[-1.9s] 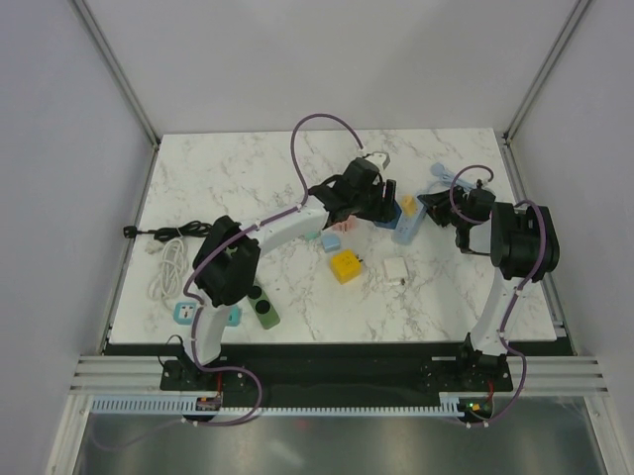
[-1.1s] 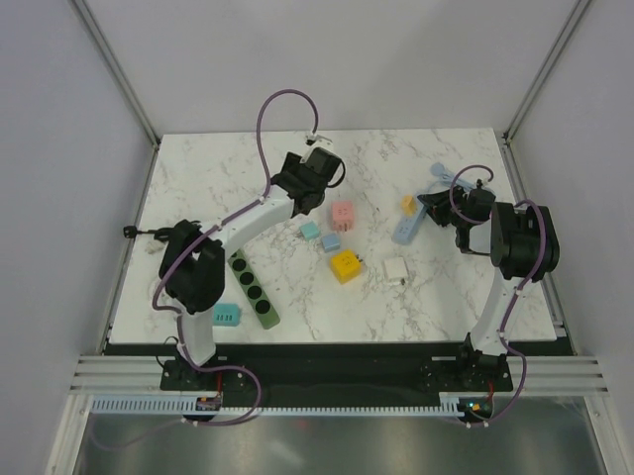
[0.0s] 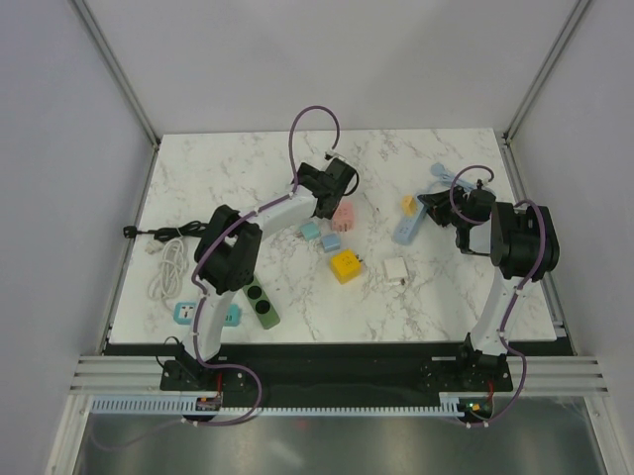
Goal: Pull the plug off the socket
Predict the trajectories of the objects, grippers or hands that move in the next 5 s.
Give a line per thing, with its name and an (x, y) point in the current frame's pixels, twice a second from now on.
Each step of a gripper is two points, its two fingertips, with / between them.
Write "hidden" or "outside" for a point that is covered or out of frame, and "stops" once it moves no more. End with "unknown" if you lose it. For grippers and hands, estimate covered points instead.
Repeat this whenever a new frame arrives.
robot's left gripper: (291, 194)/(317, 207) (318, 176)/(349, 184) (377, 197)/(395, 201) (399, 200)/(420, 206) (398, 214)/(411, 216) (403, 210)/(416, 212) (408, 210)/(416, 210) (408, 209)/(416, 210) (406, 210)/(415, 210) (403, 210)/(411, 212) (401, 211)/(409, 212)

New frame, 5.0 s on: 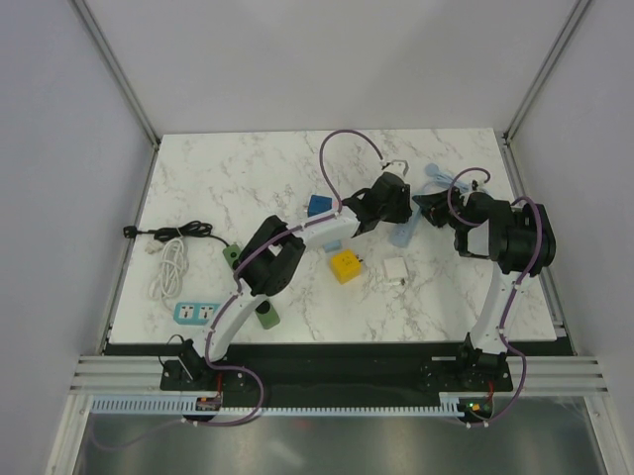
small yellow plug: hidden hidden hidden hidden (404, 193) hidden hidden hidden (308, 244) hidden (308, 244)
robot's left gripper: (401, 211)/(409, 212) (400, 211)/(408, 213) (400, 212)/(409, 213) (401, 204)/(410, 205) (391, 202)/(401, 203) (326, 232)/(336, 233) (300, 255)/(310, 257) (294, 251)/(315, 256) (293, 238)/(327, 241) (289, 239)/(318, 242) (286, 264)/(312, 265)
robot's right gripper: (415, 198)/(417, 204) (414, 199)/(416, 204) (414, 199)/(416, 204) (419, 199)/(421, 205) (422, 198)/(424, 204) (422, 198)/(424, 204) (422, 198)/(424, 204) (422, 198)/(424, 204) (422, 198)/(424, 204) (418, 183)/(431, 201) (432, 189)/(461, 203)

